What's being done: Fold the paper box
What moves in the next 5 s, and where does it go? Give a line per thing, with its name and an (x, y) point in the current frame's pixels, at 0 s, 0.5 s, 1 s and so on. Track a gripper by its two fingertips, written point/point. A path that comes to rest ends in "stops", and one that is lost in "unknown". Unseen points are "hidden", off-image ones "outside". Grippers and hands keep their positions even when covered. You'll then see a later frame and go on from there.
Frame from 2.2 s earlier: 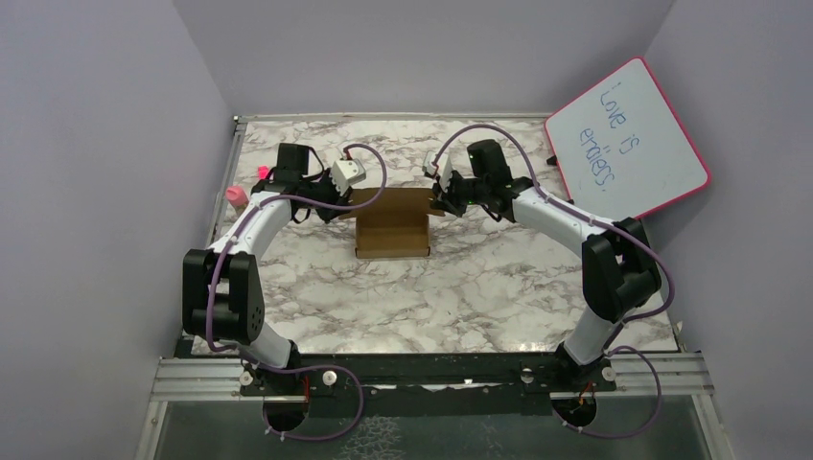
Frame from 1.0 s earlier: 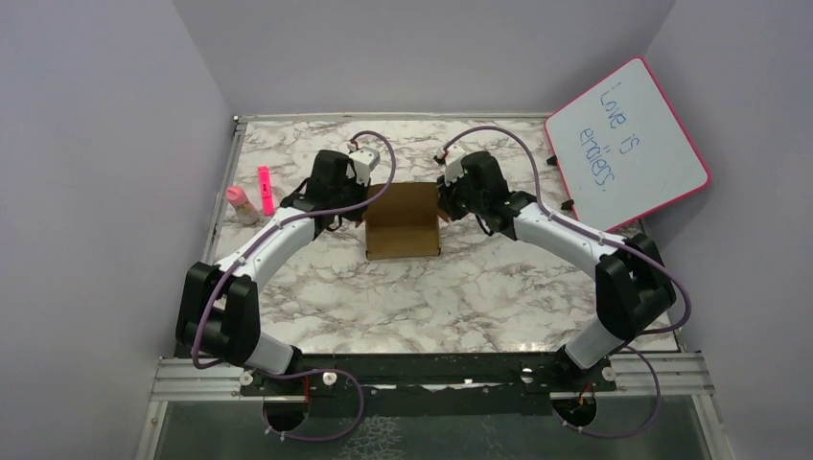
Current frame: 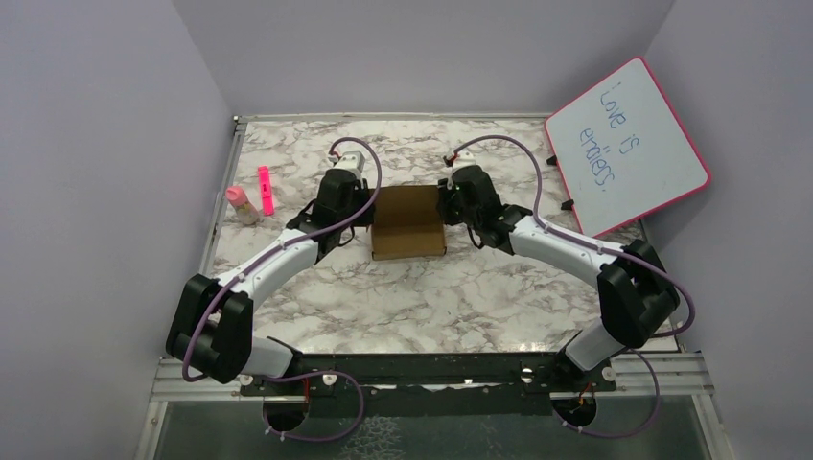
robot's left gripper: (371, 207)/(375, 207) (354, 208)/(370, 207) (333, 208)/(351, 211) (349, 216)/(361, 221) (356, 219)/(363, 222) (366, 219)/(367, 219) (370, 218)/(373, 218) (372, 213)/(375, 212) (371, 222)/(373, 221) (372, 224)/(376, 223) (370, 235)/(375, 232)
robot's right gripper: (437, 207)/(443, 205) (438, 215)/(454, 209) (441, 216)/(459, 206) (444, 216)/(453, 211) (446, 214)/(448, 213) (444, 215)/(446, 214) (444, 213)/(446, 213) (442, 214)/(446, 214) (439, 217)/(444, 217) (437, 221)/(441, 221) (438, 229)/(444, 229)

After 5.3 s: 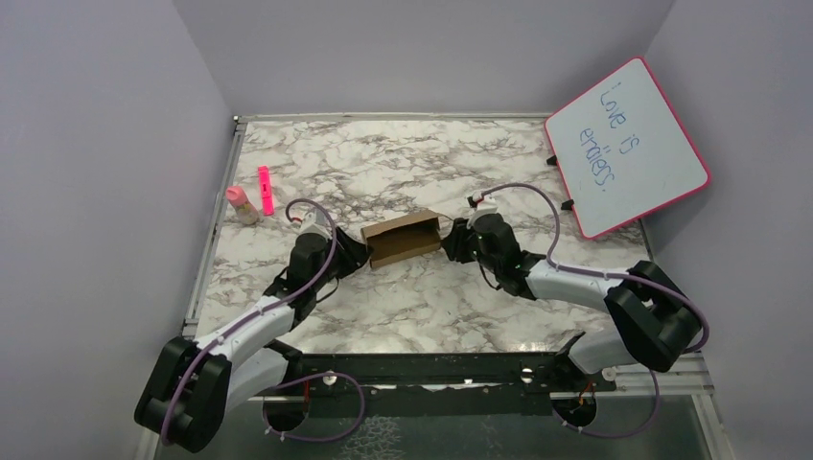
robot's left gripper: (361, 252)/(371, 247) (338, 253)/(356, 243) (328, 235)/(350, 225) (353, 215)/(375, 212) (360, 240)/(379, 237) (362, 255)/(378, 249) (367, 253)/(377, 250) (376, 237)/(382, 236) (370, 230)/(383, 228) (372, 224)/(388, 220) (366, 232)/(383, 226)
robot's right gripper: (443, 241)/(453, 239) (442, 232)/(466, 226) (428, 185)/(456, 175) (417, 189)/(442, 179) (426, 222)/(448, 212) (428, 235)/(449, 227) (432, 240)/(451, 234) (435, 231)/(451, 227) (437, 229)/(458, 220) (416, 227)/(437, 205) (421, 216)/(437, 198)

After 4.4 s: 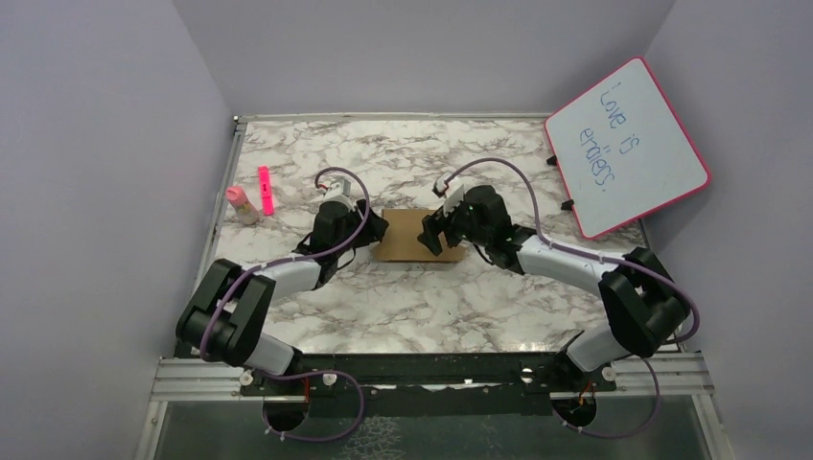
brown cardboard box: (418, 236) (416, 239) (414, 241) (411, 245) (407, 250) (406, 247) (409, 240) (411, 233) stops
robot's left gripper: (371, 226)/(386, 222) (370, 228)/(386, 224) (362, 253)/(377, 246) (366, 260)/(380, 252) (364, 262)/(379, 251) (366, 265)/(382, 252) (378, 251)/(394, 238) (386, 238)/(402, 225) (388, 238)/(402, 228) (391, 235)/(397, 230) (397, 236)/(401, 233)
robot's right gripper: (420, 235)/(442, 216) (418, 218)/(436, 198) (422, 225)/(431, 216) (422, 232)/(425, 231) (424, 235)/(426, 235) (428, 232)/(429, 233) (429, 231)/(430, 231) (431, 236)/(433, 236) (436, 229)/(441, 229) (441, 212)/(447, 212) (424, 218)/(431, 216)

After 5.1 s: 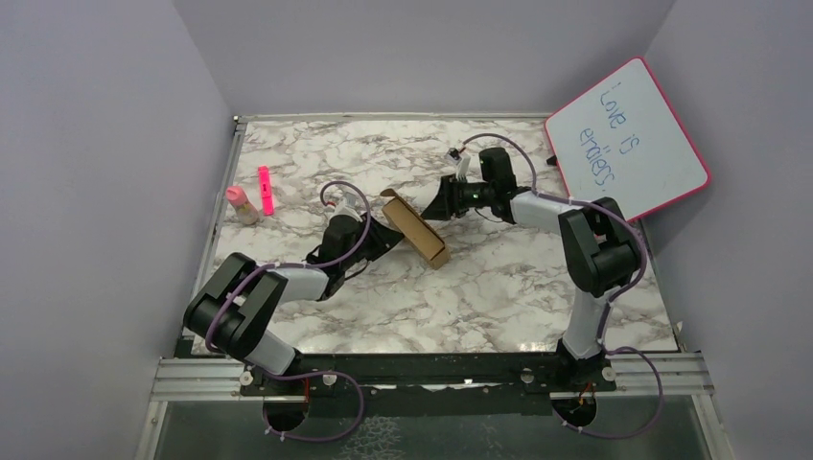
robot's left gripper: (399, 237)/(403, 234) (410, 240)/(414, 238) (392, 234)/(402, 230) (351, 209)/(375, 209) (356, 201)/(378, 210) (367, 205)/(381, 213) (376, 210)/(381, 213) (380, 212)/(381, 213) (389, 220)/(389, 220) (382, 219)/(383, 219) (379, 221)/(379, 221)
robot's right gripper: (421, 217)/(428, 214) (411, 215)/(417, 211) (428, 198)/(442, 192) (461, 195)/(485, 187) (470, 215)/(492, 205) (459, 228)/(474, 221) (458, 221)/(463, 218) (459, 217)/(460, 217) stops

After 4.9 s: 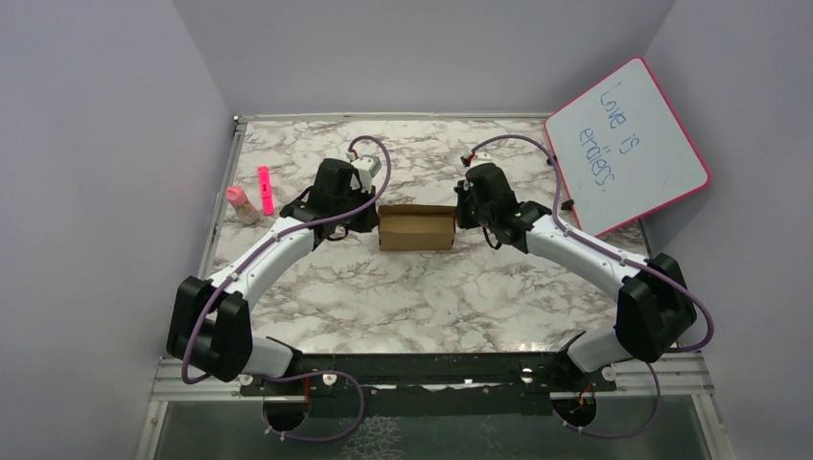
robot's left gripper: (378, 221)/(379, 221) (382, 221)/(382, 221) (381, 222)/(381, 222) (382, 224)/(382, 224) (381, 223)/(381, 223) (380, 225)/(380, 225) (378, 226)/(378, 226) (374, 226)/(374, 226) (361, 215)/(377, 212) (365, 218)/(379, 209) (372, 221)/(378, 217)
robot's right gripper: (457, 212)/(458, 212) (456, 212)/(457, 212) (454, 212)/(455, 212) (453, 212)/(454, 212) (452, 207)/(454, 208) (453, 214)/(454, 214) (453, 216)/(454, 216) (451, 217)/(457, 217) (447, 209)/(462, 209) (444, 200)/(463, 202) (442, 208)/(459, 209)

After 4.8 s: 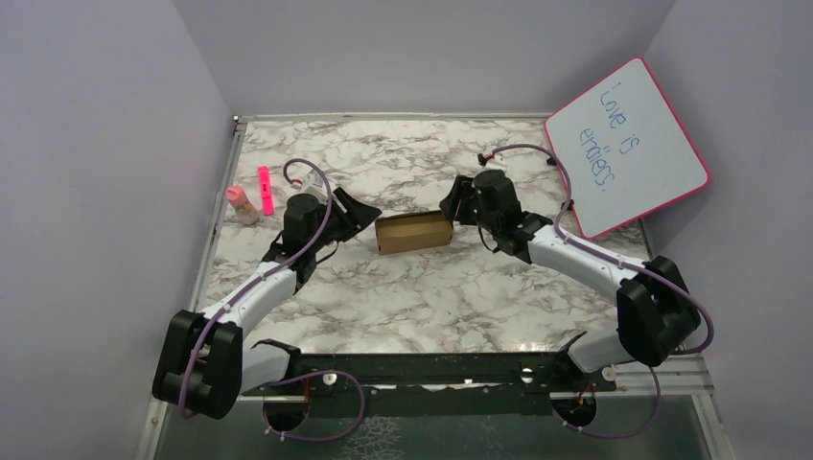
robot's left gripper: (368, 217)/(379, 210) (375, 224)/(378, 223) (374, 231)/(377, 229) (370, 232)/(376, 229) (371, 233)/(376, 230) (373, 234)/(376, 232) (372, 237)/(373, 236) (365, 236)/(371, 230) (368, 227)/(375, 221) (372, 226)/(374, 225) (368, 231)/(373, 228)
robot's right gripper: (442, 203)/(460, 205) (442, 212)/(458, 213) (442, 214)/(458, 215) (448, 208)/(465, 210) (450, 221)/(462, 222) (452, 223)/(459, 225) (449, 225)/(453, 226) stops

